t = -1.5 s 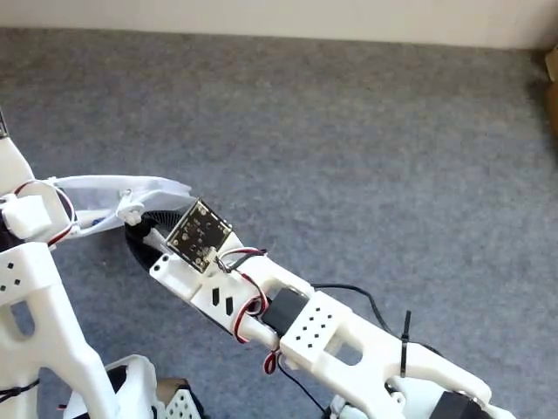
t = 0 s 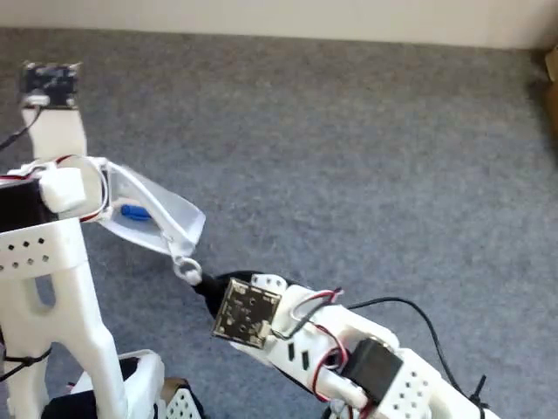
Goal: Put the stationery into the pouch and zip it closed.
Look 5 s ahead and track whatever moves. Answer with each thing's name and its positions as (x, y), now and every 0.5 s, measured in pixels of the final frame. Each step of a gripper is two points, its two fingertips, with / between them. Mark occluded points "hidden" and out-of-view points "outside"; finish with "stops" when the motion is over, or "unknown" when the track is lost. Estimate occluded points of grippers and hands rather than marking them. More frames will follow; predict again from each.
translucent zipper pouch: (145, 209) (185, 220) (225, 231) (249, 237) (253, 233) (255, 231) (259, 227) (265, 223) (267, 222) (268, 217) (270, 211)
left gripper: (94, 201)/(98, 209) (140, 217)/(144, 226) (185, 233)/(190, 242) (205, 238)/(222, 253) (184, 231)/(219, 249) (165, 232)/(204, 245) (166, 240)/(203, 260) (185, 245)/(217, 275) (217, 230)/(242, 260) (247, 238)/(255, 250) (256, 242)/(259, 248)
right gripper: (204, 284)/(209, 278) (220, 286)/(225, 281) (236, 289)/(241, 283) (247, 290)/(252, 284) (253, 283)/(259, 277) (256, 279)/(262, 273) (259, 273)/(265, 266) (263, 264)/(270, 258) (264, 264)/(270, 258) (265, 260)/(272, 254) (269, 258)/(275, 252)

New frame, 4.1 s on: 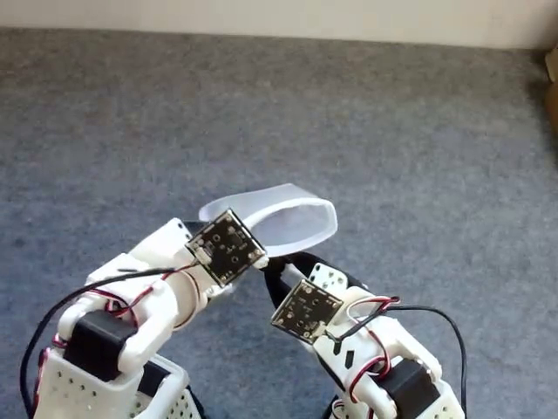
translucent zipper pouch: (268, 222) (268, 216) (270, 210) (269, 205) (268, 202) (269, 202) (264, 204) stops
left gripper: (223, 227)/(247, 258) (253, 241)/(257, 249) (255, 241)/(259, 247) (253, 237)/(256, 243) (251, 234)/(255, 240) (252, 234)/(255, 240) (242, 230)/(246, 235) stops
right gripper: (264, 264)/(270, 258) (266, 259)/(272, 253) (270, 258)/(276, 252) (274, 254)/(280, 248) (280, 249)/(286, 244) (289, 242)/(296, 237) (297, 235)/(306, 230) (317, 224)/(329, 215) (331, 214)/(346, 204) (360, 189)/(376, 181) (398, 178)/(417, 170)

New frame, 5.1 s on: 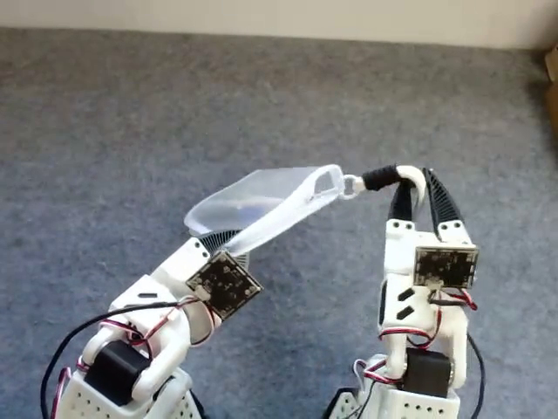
translucent zipper pouch: (263, 207) (266, 211) (268, 215) (269, 229) (268, 246) (268, 264) (267, 271) stops
left gripper: (244, 230)/(249, 235) (245, 231)/(250, 236) (240, 232)/(251, 242) (222, 235)/(235, 246) (198, 239)/(207, 247) (174, 244)/(179, 247) (166, 248)/(170, 250) (168, 252)/(173, 254) (171, 257)/(177, 259) (172, 263)/(178, 266) (173, 271)/(179, 273)
right gripper: (406, 176)/(425, 168) (433, 178)/(455, 171) (437, 185)/(465, 176) (420, 208)/(447, 198) (394, 238)/(413, 230) (368, 268)/(379, 261) (355, 280)/(363, 275) (350, 280)/(358, 276) (346, 280)/(353, 277) stops

